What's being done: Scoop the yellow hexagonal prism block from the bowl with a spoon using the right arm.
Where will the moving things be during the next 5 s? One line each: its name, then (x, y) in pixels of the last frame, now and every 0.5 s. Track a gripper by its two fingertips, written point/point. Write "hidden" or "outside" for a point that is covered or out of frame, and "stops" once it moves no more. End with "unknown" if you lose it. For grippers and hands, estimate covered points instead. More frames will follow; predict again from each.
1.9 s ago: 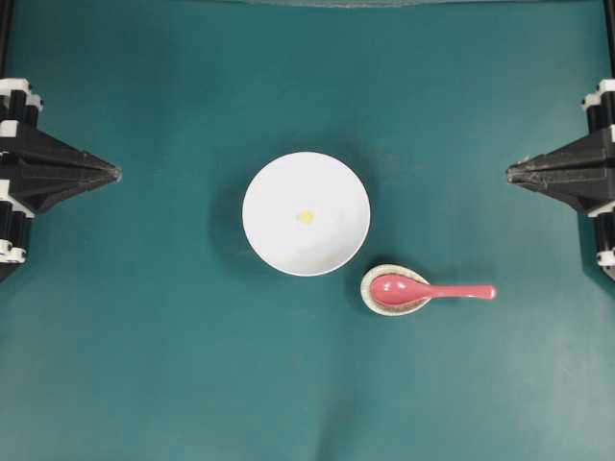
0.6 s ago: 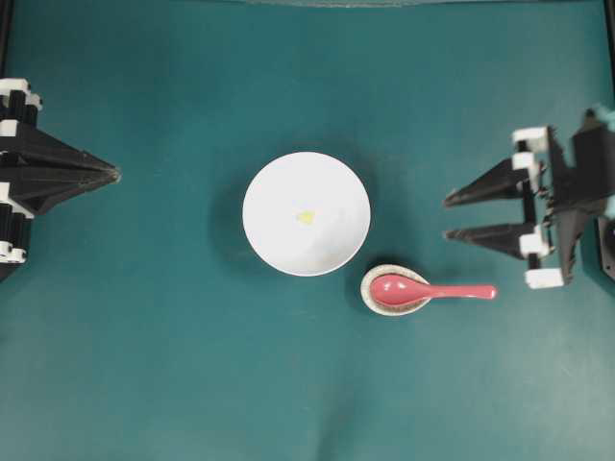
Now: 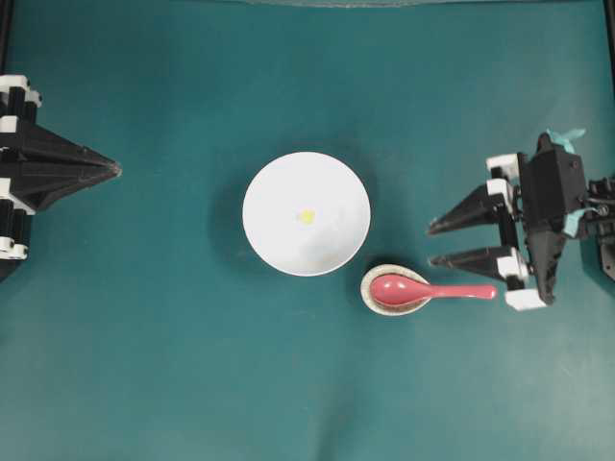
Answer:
robot's right gripper: (440, 276)/(433, 220) (468, 288)/(459, 235) (451, 308)/(444, 257) (452, 315)/(447, 274) (451, 304)/(449, 263) (449, 309)/(447, 266) (450, 313)/(448, 271) (450, 312)/(448, 271) (449, 312)/(447, 271) (448, 312)/(446, 272) (445, 310)/(444, 277)

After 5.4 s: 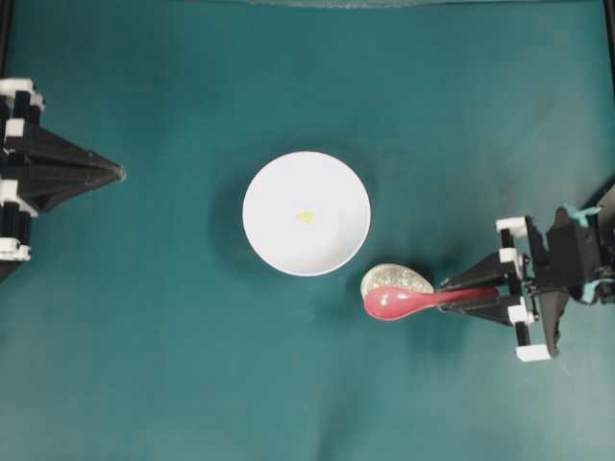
red ceramic spoon: (422, 301) (416, 281) (380, 213) (359, 216) (342, 219) (343, 216) (343, 216) (340, 216) (328, 211) (317, 205) (308, 204)
yellow hexagonal block: (306, 217) (306, 217) (306, 217) (306, 217) (306, 217) (306, 217) (306, 217) (304, 216) (290, 210) (275, 205) (266, 204)
robot's right gripper: (450, 315)/(446, 280) (446, 296)/(441, 259) (411, 222)/(415, 190) (378, 233)/(381, 201) (362, 227)/(368, 196) (363, 224)/(370, 193) (362, 226)/(369, 195) (357, 227)/(364, 197) (339, 223)/(347, 193) (325, 216)/(332, 185) (313, 210)/(321, 179)

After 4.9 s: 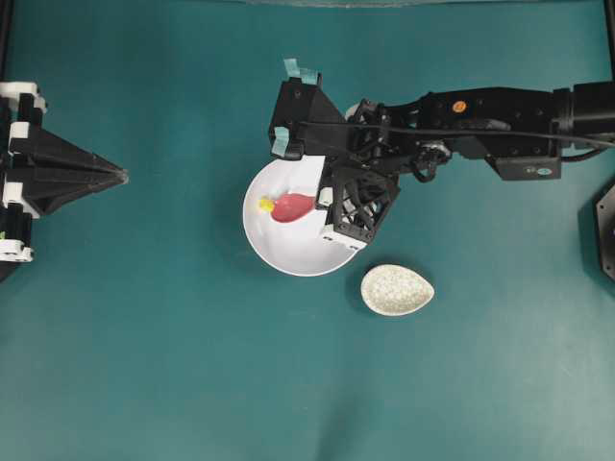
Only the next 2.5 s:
red ceramic spoon: (308, 205) (305, 201) (301, 198) (298, 195) (315, 170) (326, 154)
yellow hexagonal block: (266, 205) (264, 201) (262, 198) (260, 195) (280, 168) (292, 151)
robot's right gripper: (315, 211)/(322, 180) (306, 208)/(313, 177) (302, 206)/(310, 175) (308, 202)/(315, 170) (326, 182)/(333, 148) (366, 173)/(370, 135)

